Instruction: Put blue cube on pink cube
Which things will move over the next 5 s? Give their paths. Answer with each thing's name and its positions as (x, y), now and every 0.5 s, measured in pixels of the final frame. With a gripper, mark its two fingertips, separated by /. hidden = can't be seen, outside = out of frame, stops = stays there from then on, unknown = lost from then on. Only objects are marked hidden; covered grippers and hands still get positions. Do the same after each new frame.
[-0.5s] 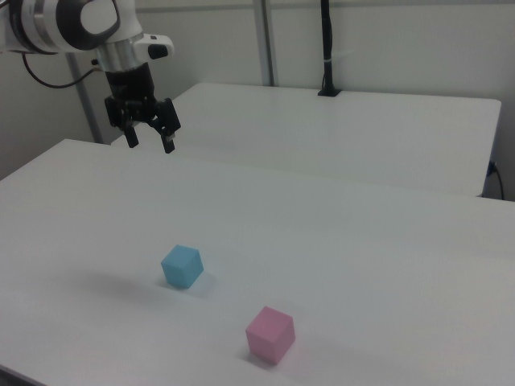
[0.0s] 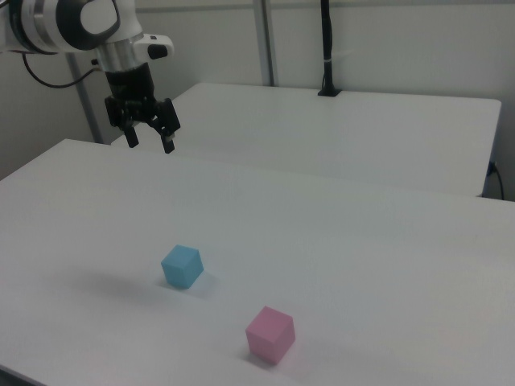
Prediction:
blue cube: (183, 267) (183, 267) (183, 267) (183, 267) (183, 267) (183, 267) (183, 267) (182, 260) (182, 240) (175, 188) (190, 168)
gripper: (170, 152)/(137, 147) (169, 153)/(137, 148) (151, 170)/(117, 164) (162, 210)/(130, 203) (187, 249)/(156, 240) (192, 265)/(162, 255) (197, 270)/(167, 261) (194, 273)/(175, 268) (193, 250)/(173, 245) (178, 167)/(157, 164) (197, 169)/(174, 166)

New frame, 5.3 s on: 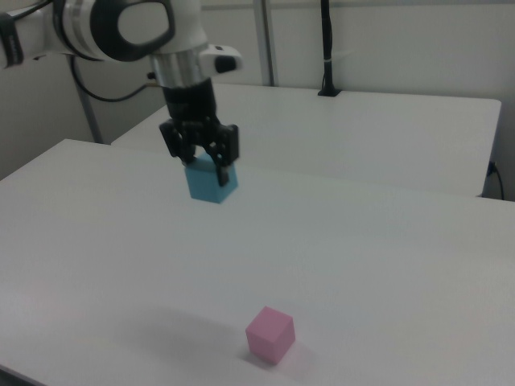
blue cube: (212, 178) (238, 201) (248, 240) (254, 283) (260, 296) (266, 303) (271, 310) (268, 311) stops
gripper: (225, 185)/(199, 180) (256, 210)/(227, 203) (261, 240)/(233, 233) (267, 295)/(241, 286) (272, 305)/(248, 294) (282, 315)/(257, 304) (284, 319)/(260, 307) (281, 323)/(256, 311) (288, 320)/(249, 303) (278, 273)/(237, 257) (240, 176)/(197, 169)

